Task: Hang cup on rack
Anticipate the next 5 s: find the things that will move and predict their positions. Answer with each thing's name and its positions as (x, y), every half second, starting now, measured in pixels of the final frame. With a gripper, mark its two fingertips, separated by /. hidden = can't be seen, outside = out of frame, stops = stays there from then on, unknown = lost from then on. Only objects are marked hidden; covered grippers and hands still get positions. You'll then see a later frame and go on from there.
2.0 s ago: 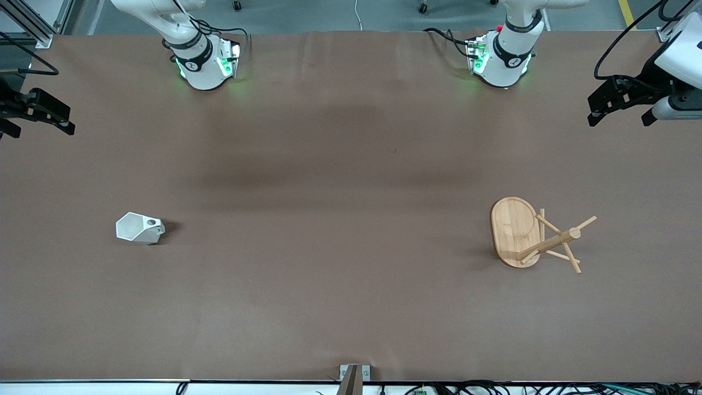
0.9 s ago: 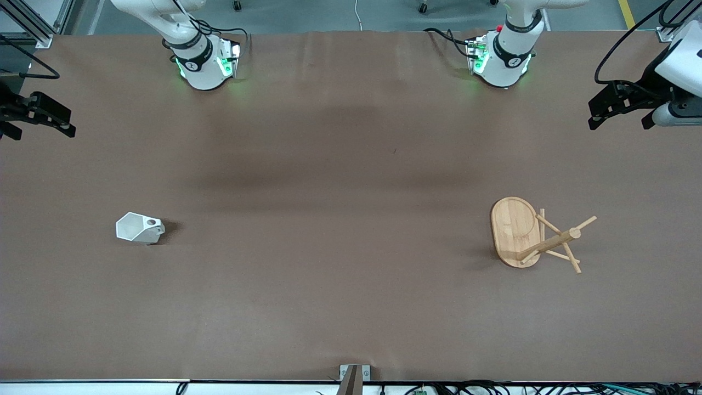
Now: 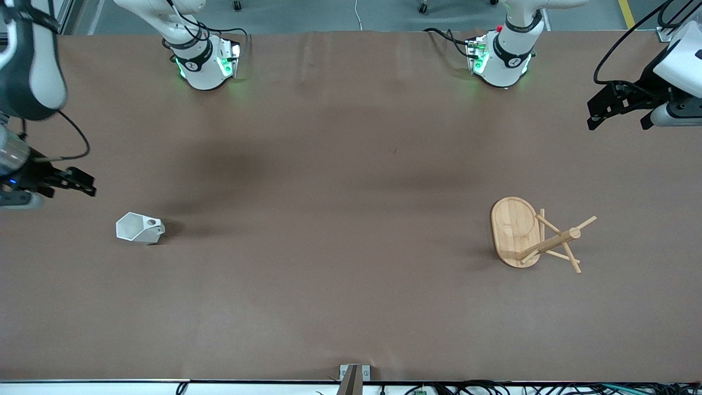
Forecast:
white faceted cup: (139, 228) (139, 228) (140, 228) (141, 228) (141, 228) (143, 220) (182, 208) (234, 195) (270, 175) (297, 150) (324, 126)
robot's left gripper: (591, 126)/(641, 126) (590, 127)/(639, 127) (589, 129)/(638, 128) (587, 130)/(636, 129) (585, 130)/(634, 130) (582, 130)/(630, 130) (559, 124)/(607, 129) (483, 98)/(528, 118) (413, 80)/(446, 109) (388, 77)/(410, 114) (366, 71)/(385, 109)
robot's right gripper: (52, 193)/(91, 192) (79, 210)/(113, 208) (95, 227)/(126, 223) (113, 230)/(137, 226) (127, 230)/(129, 230) (125, 223)/(126, 223) (165, 210)/(166, 210) (224, 201)/(225, 201) (276, 172)/(277, 171) (305, 146)/(305, 145) (328, 131)/(328, 130)

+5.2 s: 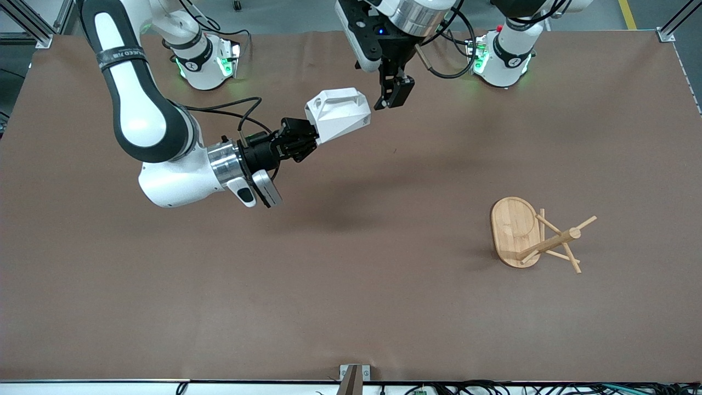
white faceted cup: (338, 114) (341, 112) (343, 110) (345, 109) (344, 110) (349, 117) (363, 132) (396, 155) (428, 176) (444, 186) (453, 191)
robot's left gripper: (360, 69)/(378, 107) (358, 69)/(376, 107) (356, 78)/(375, 115) (354, 86)/(373, 123) (354, 96)/(367, 123) (357, 98)/(371, 125) (366, 111)/(390, 132) (389, 132)/(417, 147) (421, 156)/(450, 166) (428, 168)/(456, 174) (438, 172)/(467, 176)
robot's right gripper: (336, 126)/(336, 125) (339, 123)/(339, 122) (344, 119)/(344, 118) (344, 117)/(344, 116) (344, 119)/(344, 118) (341, 119)/(342, 110) (261, 177)/(269, 161) (156, 198)/(179, 185) (70, 178)/(107, 170) (5, 163)/(52, 159) outside/(46, 150)

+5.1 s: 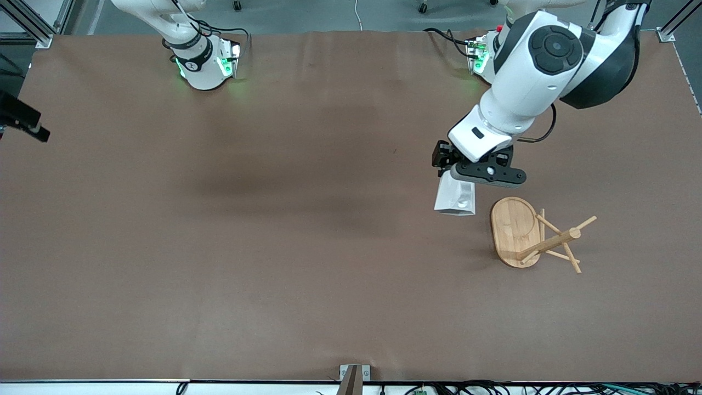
white faceted cup: (455, 192) (472, 198) (490, 203) (501, 208) (500, 209) (507, 210) (514, 211) (518, 213) (522, 215) (526, 218) (531, 221)
robot's left gripper: (441, 173)/(469, 178) (462, 180)/(489, 183) (478, 186)/(505, 189) (487, 193)/(514, 197) (487, 191)/(513, 198) (497, 191)/(522, 200) (505, 192)/(529, 201) (509, 193)/(533, 202) (511, 195)/(535, 204) (512, 199)/(535, 208) (519, 201)/(542, 211)
robot's right gripper: outside/(46, 138) (9, 114)/(58, 116) (7, 99)/(55, 102) (3, 105)/(53, 109) (13, 121)/(61, 124) (30, 139)/(77, 141) (39, 151)/(85, 151) stops

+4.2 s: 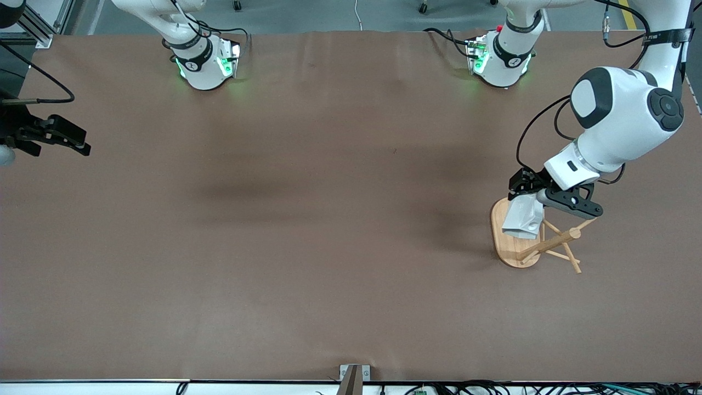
white faceted cup: (523, 216) (528, 219) (533, 223) (537, 229) stops
robot's left gripper: (511, 198)/(535, 207) (517, 201)/(541, 210) (521, 203)/(544, 212) (526, 209)/(549, 219) (527, 212)/(555, 223) (532, 208)/(565, 221) (540, 190)/(575, 205) (560, 149)/(601, 162) (587, 128)/(637, 137) (589, 122)/(638, 130) (578, 129)/(626, 135)

